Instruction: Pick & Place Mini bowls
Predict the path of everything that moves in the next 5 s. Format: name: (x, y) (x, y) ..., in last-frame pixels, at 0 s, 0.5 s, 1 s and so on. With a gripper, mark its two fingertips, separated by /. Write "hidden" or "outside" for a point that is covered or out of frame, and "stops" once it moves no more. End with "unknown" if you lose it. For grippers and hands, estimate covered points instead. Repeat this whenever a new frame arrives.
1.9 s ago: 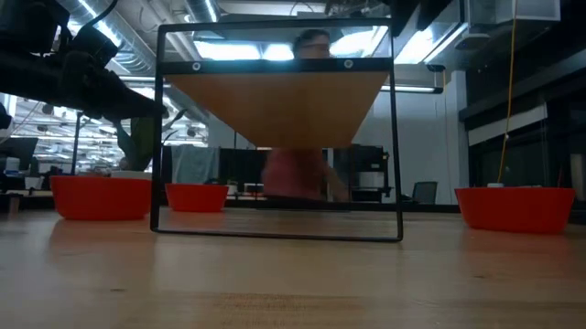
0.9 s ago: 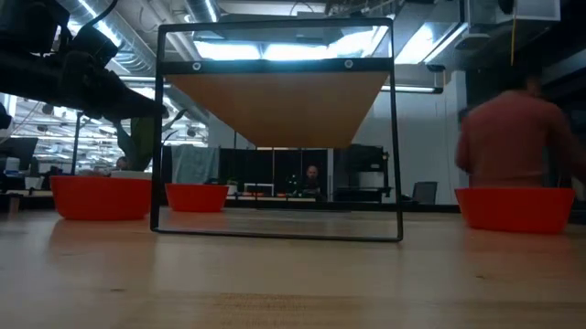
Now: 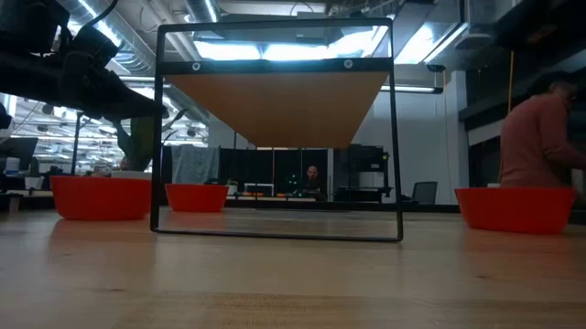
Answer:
yellow mini bowl: hidden hidden hidden hidden hidden hidden (584, 189) (580, 191) (574, 193) (555, 127) (526, 55)

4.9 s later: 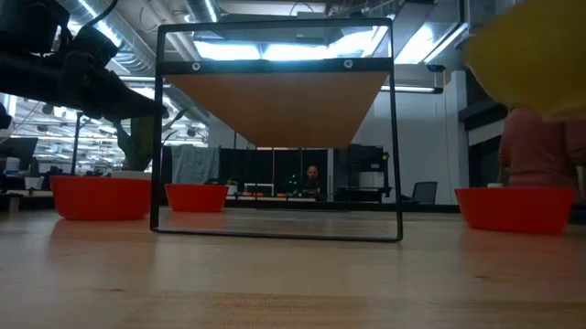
yellow mini bowl: (537, 59) (478, 38) (418, 17) (365, 1) (340, 9) (319, 16) (309, 28) (302, 51) hidden hidden hidden
robot's right gripper: outside outside outside outside outside (328, 13)/(327, 13) (320, 29)/(320, 29) (315, 47)/(315, 47) (313, 80)/(312, 80) (320, 84)/(319, 84) (320, 93)/(319, 93)

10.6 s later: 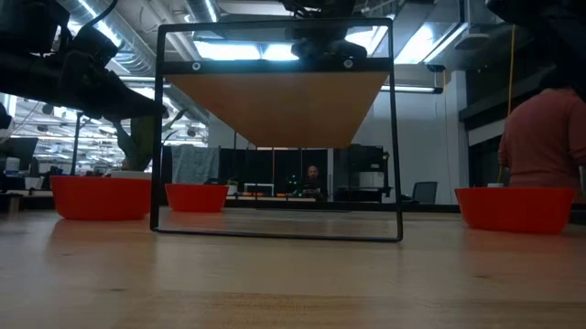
robot's right gripper: (318, 94)/(310, 91) (317, 93)/(309, 90) (317, 89)/(308, 86) (321, 81)/(313, 77) (335, 58)/(332, 57) (336, 52)/(336, 51) (321, 31)/(321, 31) (304, 17)/(304, 17) (310, 29)/(310, 29) (322, 26)/(322, 26) (324, 43)/(324, 43)

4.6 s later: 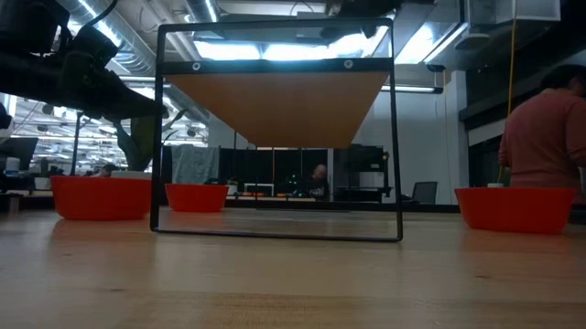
robot's right gripper: (324, 29)/(324, 29) (324, 49)/(324, 49) (325, 67)/(325, 67) (321, 82)/(321, 82) (322, 87)/(322, 87) (316, 78)/(316, 78) (314, 87)/(314, 87) (310, 78)/(310, 78) (304, 59)/(304, 59) (296, 51)/(296, 51) (292, 27)/(292, 27)

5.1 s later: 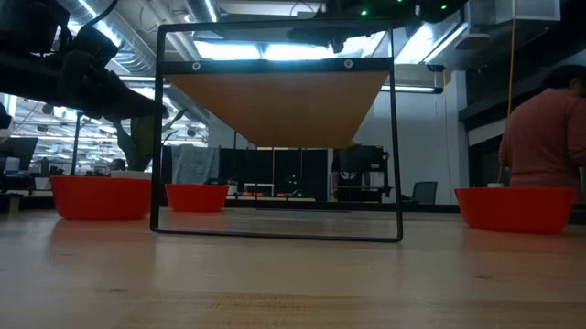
robot's right gripper: (288, 28)/(288, 28) (268, 64)/(268, 64) (267, 88)/(267, 88) (267, 90)/(267, 90) (272, 91)/(272, 91) (278, 99)/(278, 99) (275, 90)/(275, 90) (263, 57)/(263, 57) (283, 36)/(283, 36) (330, 34)/(330, 34) (404, 43)/(404, 43)

